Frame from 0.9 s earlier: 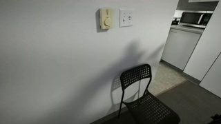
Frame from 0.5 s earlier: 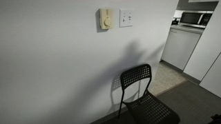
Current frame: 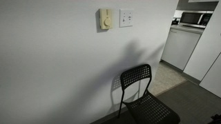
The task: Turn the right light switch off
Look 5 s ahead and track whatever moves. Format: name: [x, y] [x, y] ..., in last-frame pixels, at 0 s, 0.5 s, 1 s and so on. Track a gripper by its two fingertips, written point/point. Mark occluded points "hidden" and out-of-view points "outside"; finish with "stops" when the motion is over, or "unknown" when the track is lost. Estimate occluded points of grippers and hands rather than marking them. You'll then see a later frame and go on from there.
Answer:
gripper: outside [215, 37]/[215, 47] [203, 32]/[205, 44] [197, 29]/[200, 42] [172, 14]/[179, 28] [156, 15]/[168, 27] [148, 15]/[160, 24] [150, 21]/[162, 29] [142, 21]/[153, 30] [139, 19]/[147, 29] [131, 15]/[138, 25]

